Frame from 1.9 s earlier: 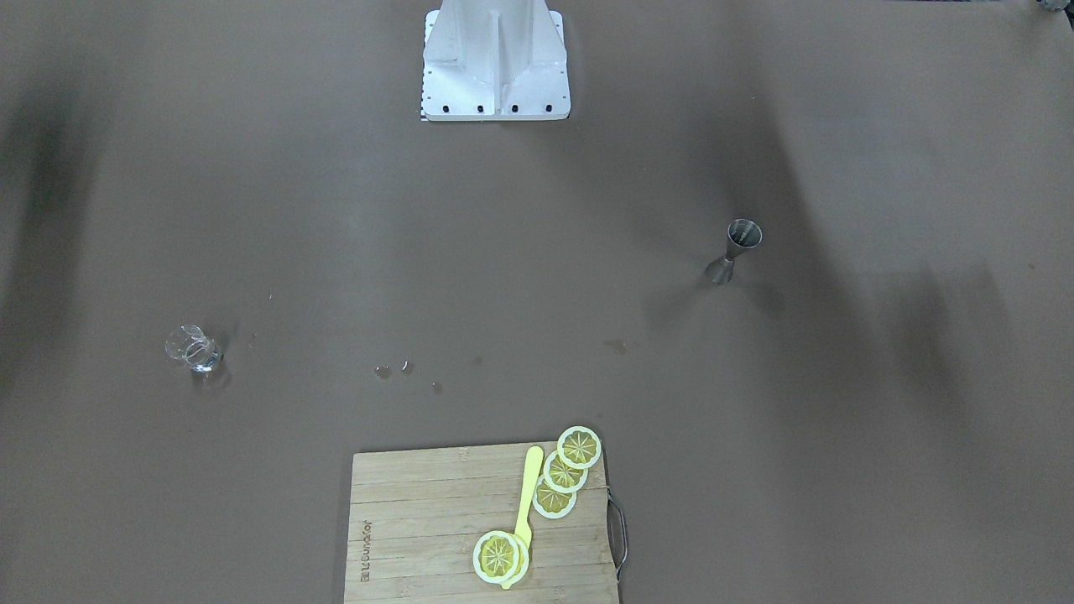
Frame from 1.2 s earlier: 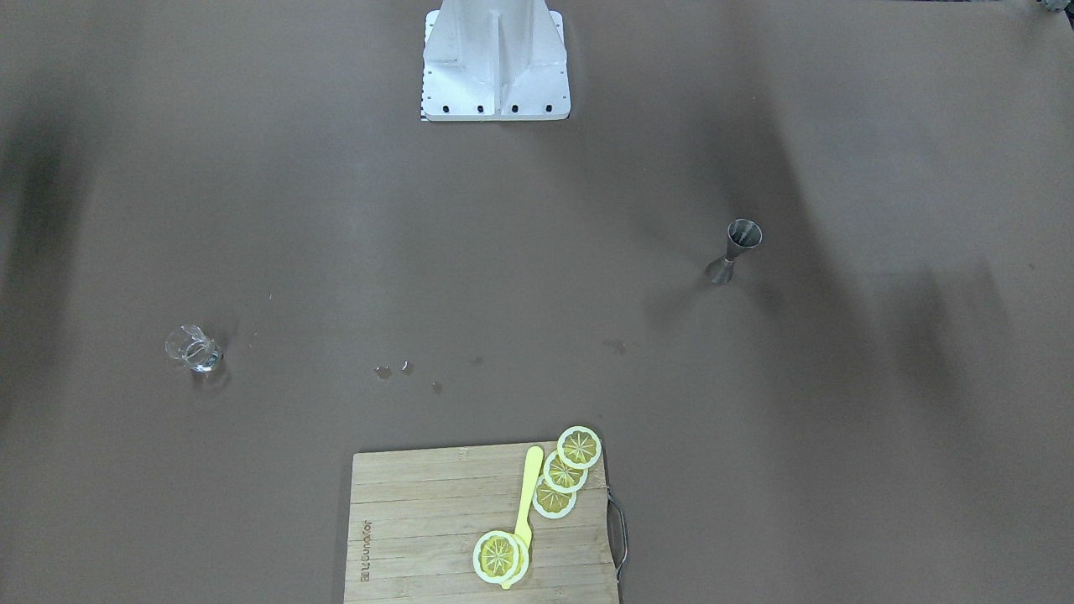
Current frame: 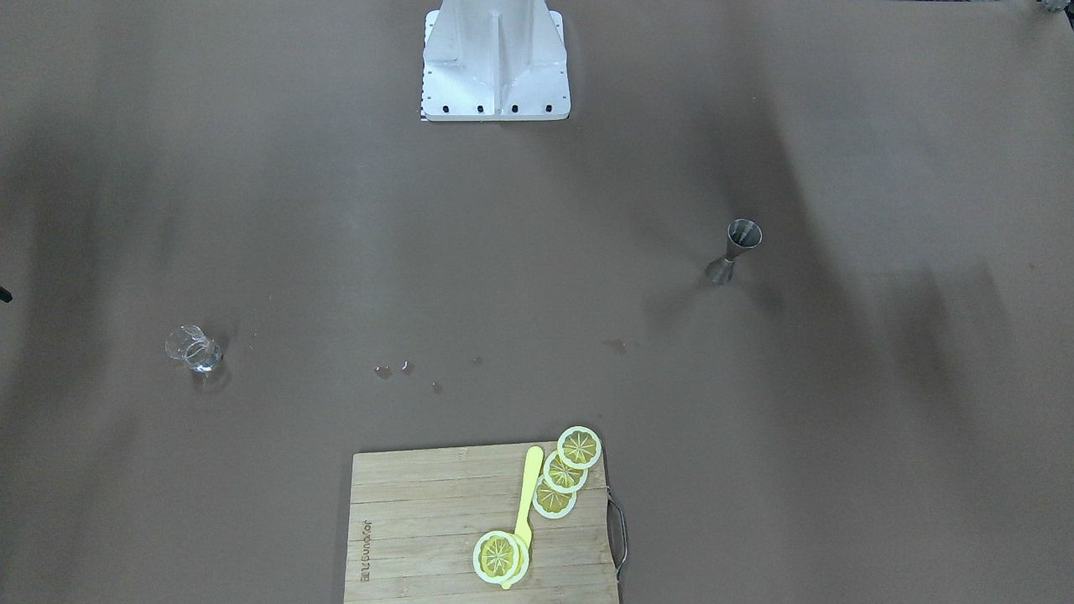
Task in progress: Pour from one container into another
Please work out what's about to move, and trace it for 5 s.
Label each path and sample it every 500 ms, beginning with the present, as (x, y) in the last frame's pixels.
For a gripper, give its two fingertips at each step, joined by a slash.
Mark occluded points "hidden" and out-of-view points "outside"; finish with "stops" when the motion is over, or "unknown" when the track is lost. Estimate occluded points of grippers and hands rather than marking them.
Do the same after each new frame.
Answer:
robot's left gripper: outside outside outside outside outside outside/(1060, 100) outside/(1025, 98) outside/(1021, 94) (1072, 153)/(997, 132) (991, 172)/(922, 149) (930, 171)/(865, 149)
robot's right gripper: outside (41, 291)/outside (76, 263)/(37, 327) (84, 260)/(53, 323) (91, 282)/(64, 345) (101, 300)/(75, 363) (124, 307)/(99, 370) (158, 314)/(135, 375) (183, 314)/(162, 372) (190, 317)/(169, 374) (192, 320)/(171, 376)

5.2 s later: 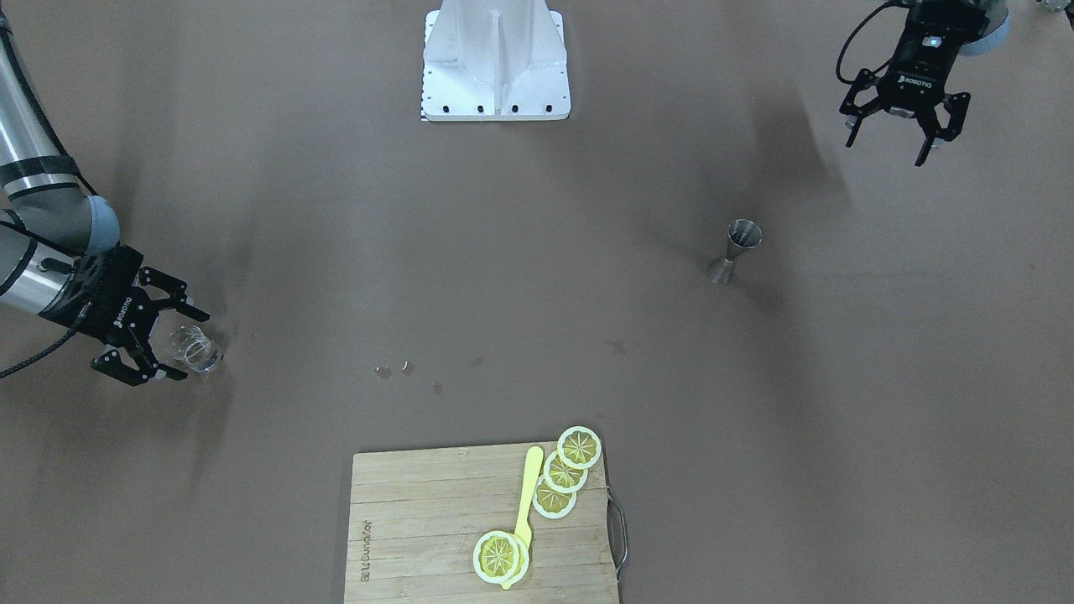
small clear glass measuring cup: (195, 349) (195, 349) (195, 349) (195, 349) (195, 349) (196, 351) (197, 353) (218, 345) (248, 332) (278, 318) (290, 308)
steel double-cone jigger: (732, 252) (732, 252) (732, 252) (732, 252) (732, 252) (732, 252) (732, 252) (732, 252) (732, 252) (732, 252) (704, 244)
robot's left gripper: (917, 166)/(852, 148) (884, 155)/(824, 134) (843, 148)/(785, 129) (812, 153)/(756, 136) (796, 167)/(741, 151) (783, 195)/(729, 188) (774, 217)/(720, 214) (773, 248)/(719, 251) (769, 263)/(718, 267) (759, 269)/(716, 272) (744, 273)/(725, 274)
robot's right gripper: (193, 321)/(172, 376) (200, 323)/(181, 378) (202, 329)/(184, 381) (204, 339)/(192, 374) (203, 342)/(192, 372) (194, 350)/(182, 382) (207, 352)/(195, 384) (236, 352)/(225, 385) (270, 336)/(260, 371) (297, 318)/(288, 353) (306, 311)/(298, 345)

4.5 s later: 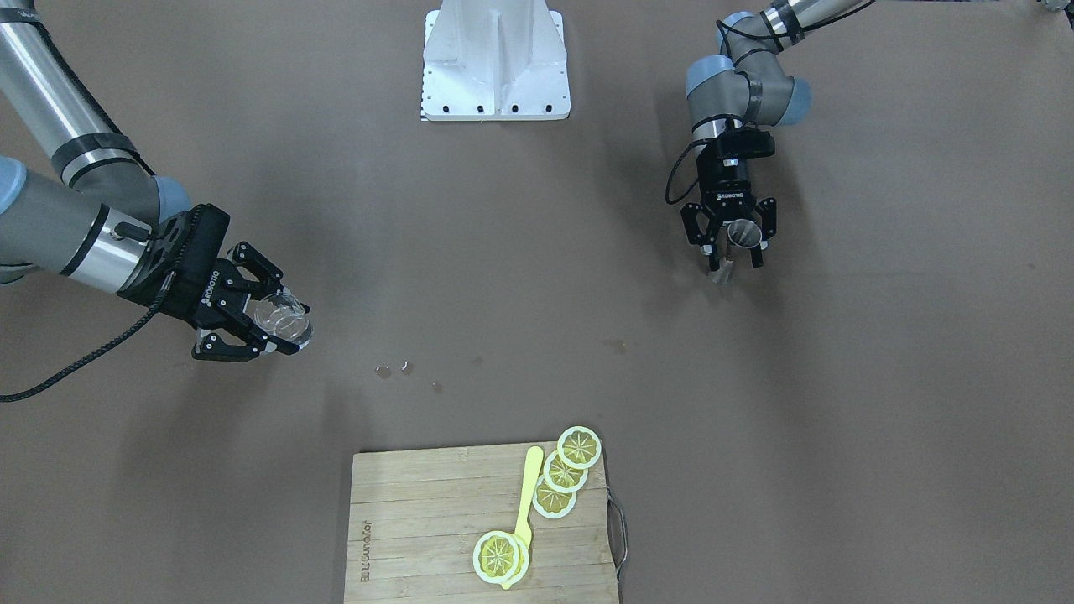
small clear glass measuring cup: (280, 317) (291, 307) (301, 296) (312, 286) (340, 244) (352, 219) (360, 196) (370, 202) (379, 210) (393, 221) (413, 235)
steel double-cone jigger: (732, 252) (702, 243) (672, 234) (642, 225) (570, 217) (541, 216) (518, 216) (511, 237) (504, 260) (499, 273) (498, 275)
robot's left gripper: (759, 269)/(716, 272) (742, 273)/(727, 275) (729, 267)/(716, 268) (650, 255)/(634, 254) (575, 251)/(559, 249) (537, 257)/(519, 254) (525, 256)/(506, 253) (509, 290)/(491, 286) (507, 305)/(490, 303) stops
robot's right gripper: (298, 317)/(289, 352) (307, 310)/(299, 345) (313, 299)/(305, 334) (327, 285)/(320, 321) (356, 246)/(350, 282) (367, 211)/(365, 246) (373, 200)/(373, 234) (368, 183)/(368, 217) (378, 193)/(379, 228) (402, 244)/(402, 281) (418, 260)/(419, 297)

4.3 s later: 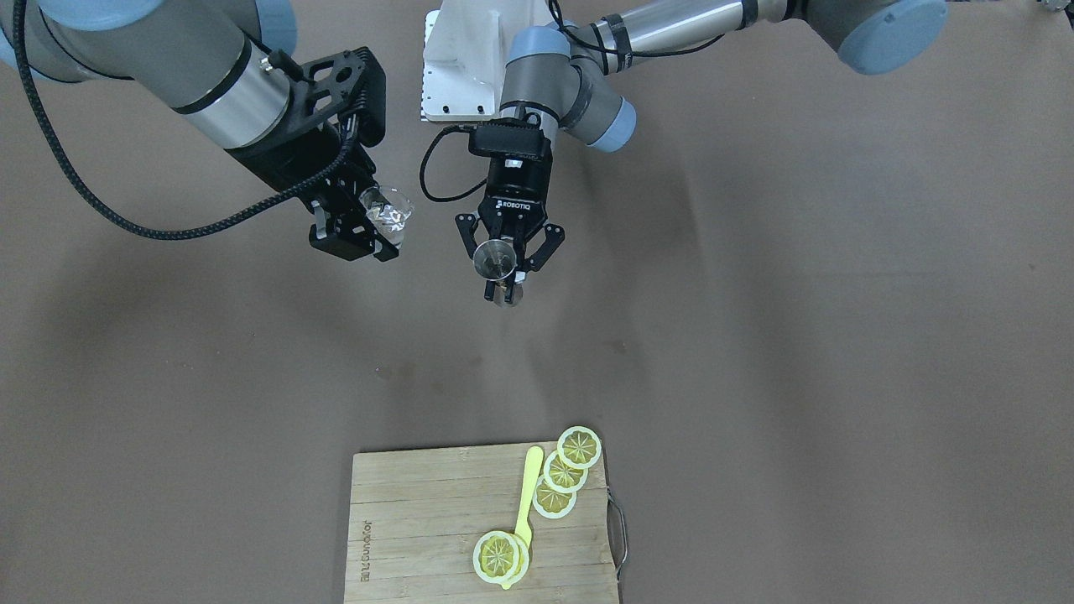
small clear glass measuring cup: (384, 215) (404, 228) (424, 242) (437, 251) (444, 258) (451, 264) (455, 271) (454, 276) (451, 274) stops
robot's right gripper: (390, 220)/(391, 256) (411, 260)/(412, 297) (424, 254)/(426, 291) (430, 248)/(435, 284) (431, 247)/(436, 283) (440, 258)/(445, 294) (447, 275)/(452, 312) (444, 273)/(449, 311) (435, 265)/(441, 303) stops

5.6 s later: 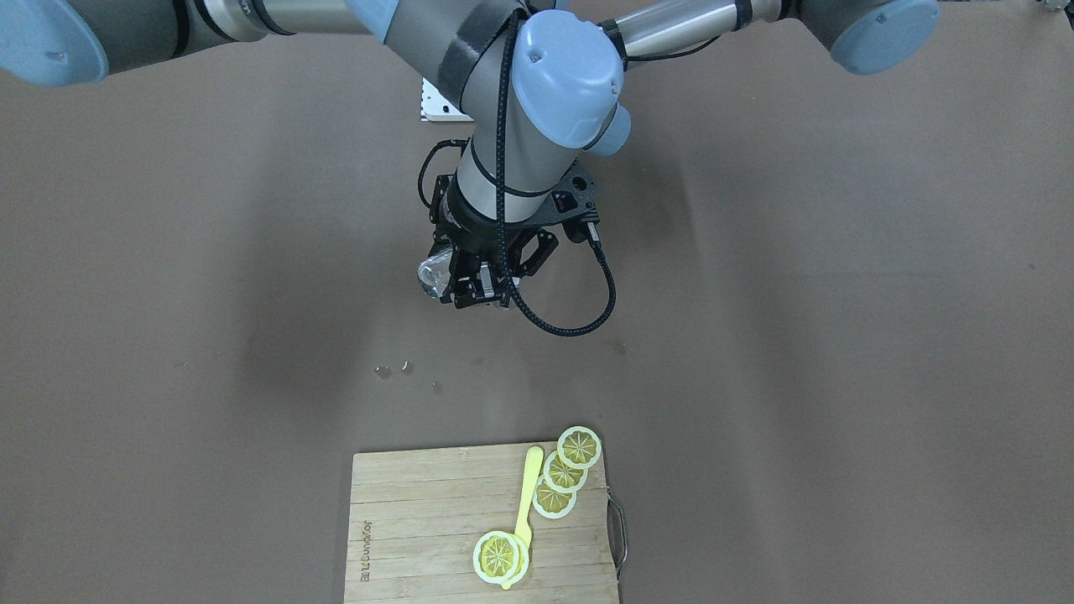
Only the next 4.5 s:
small clear glass measuring cup: (451, 272) (446, 271) (441, 270) (436, 268) (388, 266) (339, 264) (304, 268) (285, 276) (260, 291) (231, 312)
steel double-cone jigger: (497, 277) (496, 277) (496, 277) (495, 277) (518, 281) (542, 285) (595, 291) (680, 299) (764, 294) (849, 280)
robot's left gripper: (501, 311)/(486, 309) (501, 310)/(485, 308) (500, 310)/(485, 308) (500, 310)/(484, 308) (503, 311)/(487, 309) (530, 317)/(515, 315) (601, 329)/(583, 328) (671, 345)/(653, 343) (783, 332)/(765, 329) (857, 314)/(841, 312)
robot's right gripper: (436, 262)/(447, 300) (436, 261)/(449, 298) (431, 261)/(445, 298) (424, 258)/(440, 293) (388, 259)/(402, 296) (323, 254)/(332, 291) (301, 270)/(303, 305) (290, 279)/(287, 315) (274, 291)/(269, 326) (244, 308)/(237, 340)

